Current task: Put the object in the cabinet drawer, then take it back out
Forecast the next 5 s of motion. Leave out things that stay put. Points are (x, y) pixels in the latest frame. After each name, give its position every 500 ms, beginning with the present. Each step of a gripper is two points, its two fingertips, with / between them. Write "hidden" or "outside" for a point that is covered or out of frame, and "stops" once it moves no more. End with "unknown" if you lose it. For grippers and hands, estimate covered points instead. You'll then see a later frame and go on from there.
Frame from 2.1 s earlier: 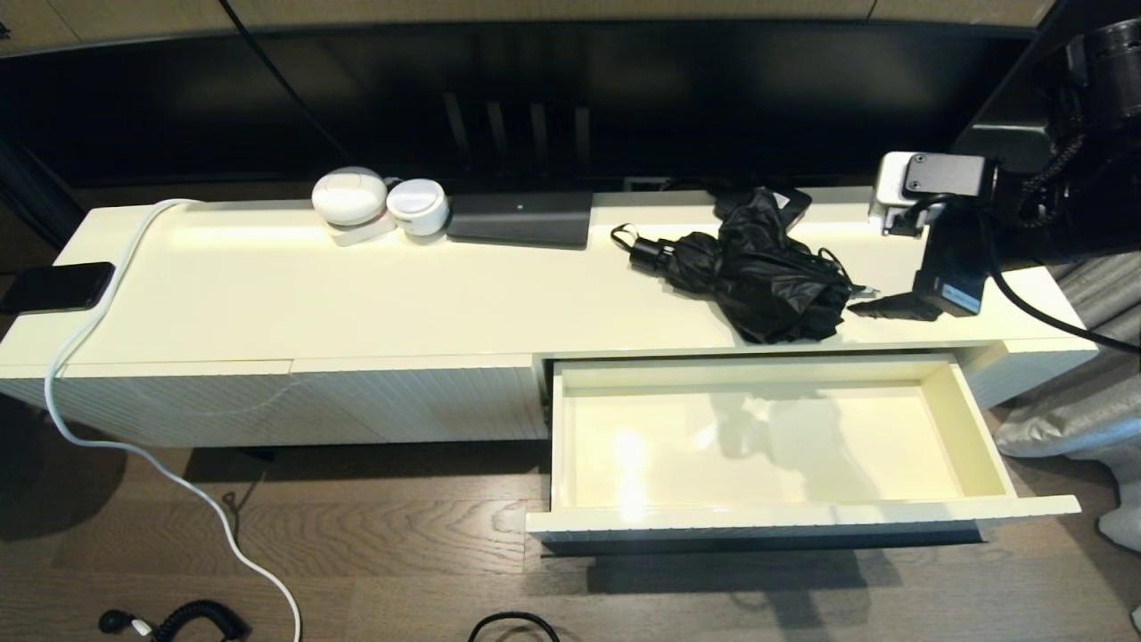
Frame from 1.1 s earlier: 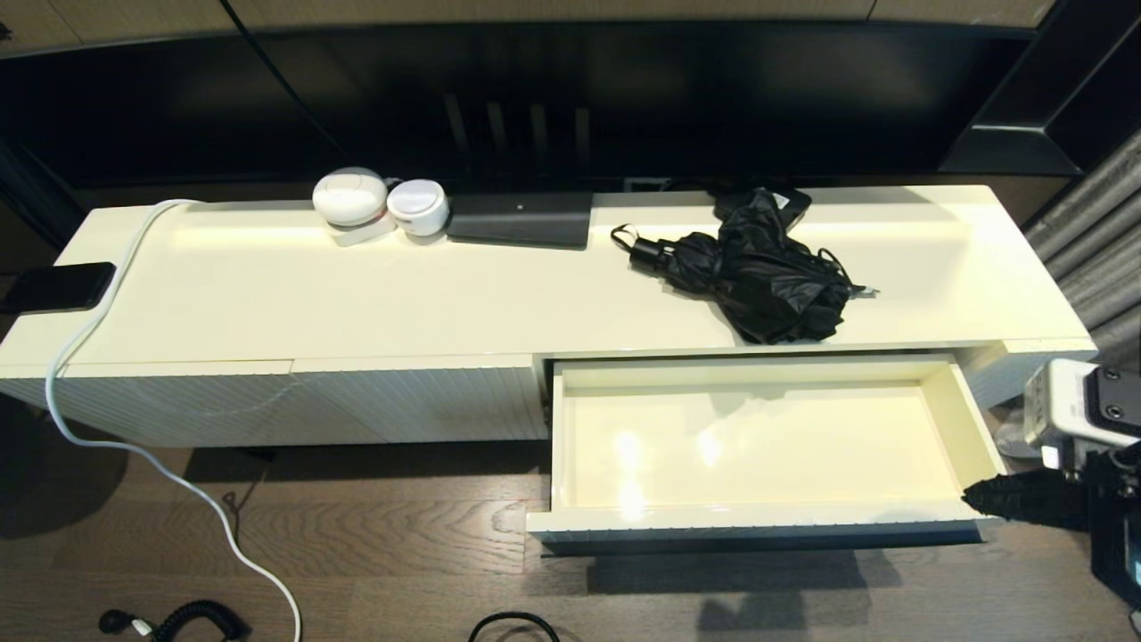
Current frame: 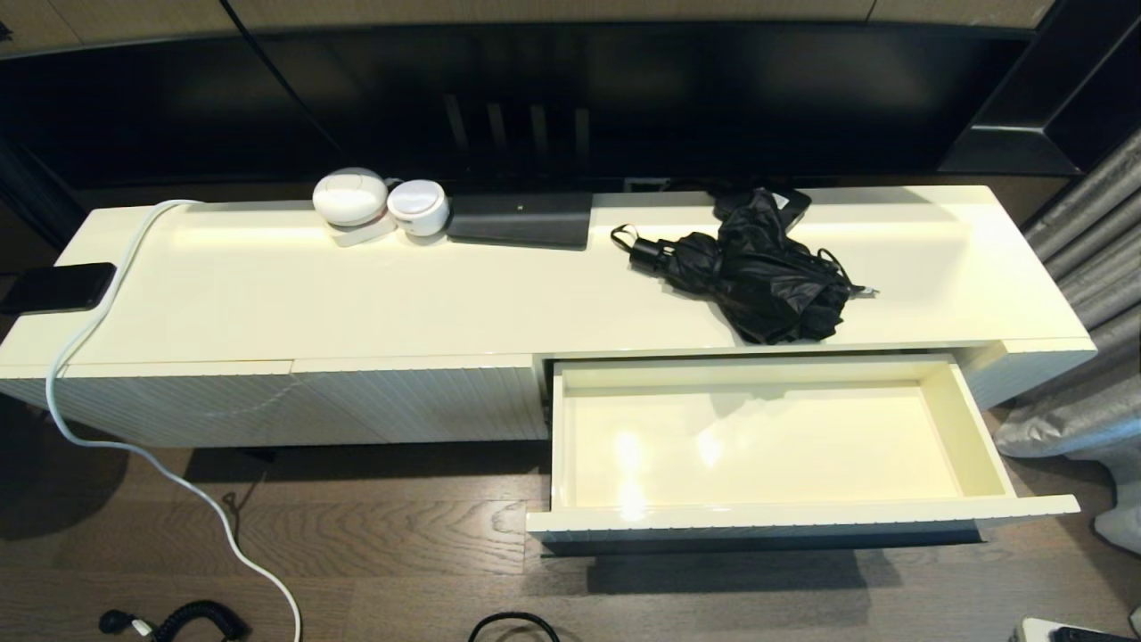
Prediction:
cream cabinet drawer with black handle: (772, 453) (772, 453) (772, 453) (772, 453) (772, 453) (772, 453) (772, 450) (769, 436) (765, 413) (759, 387) (755, 372)
robot's right gripper: outside (902, 628)/(903, 625) (886, 603)/(886, 601) (860, 575)/(861, 573) (837, 561)/(837, 559) (822, 545)/(823, 542) (806, 524)/(807, 522) (796, 507)/(797, 505) (783, 478)/(784, 476) (777, 450)/(778, 448) (774, 430)/(775, 428)

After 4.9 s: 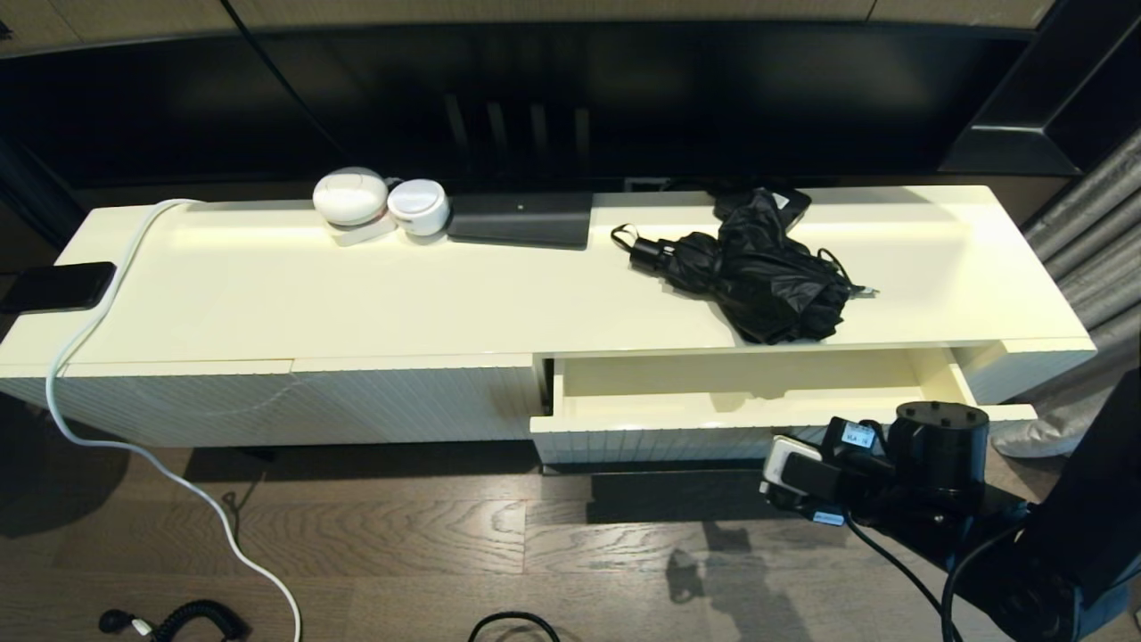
cream cabinet drawer with black handle: (756, 376) (752, 359) (750, 346) (747, 330) stops
robot's right gripper: (776, 435)/(777, 434) (771, 416)/(772, 414) (771, 398)/(772, 397) (769, 383)/(769, 382) (771, 382)/(772, 380) (817, 393)/(818, 391) (965, 403)/(966, 401) outside outside outside outside

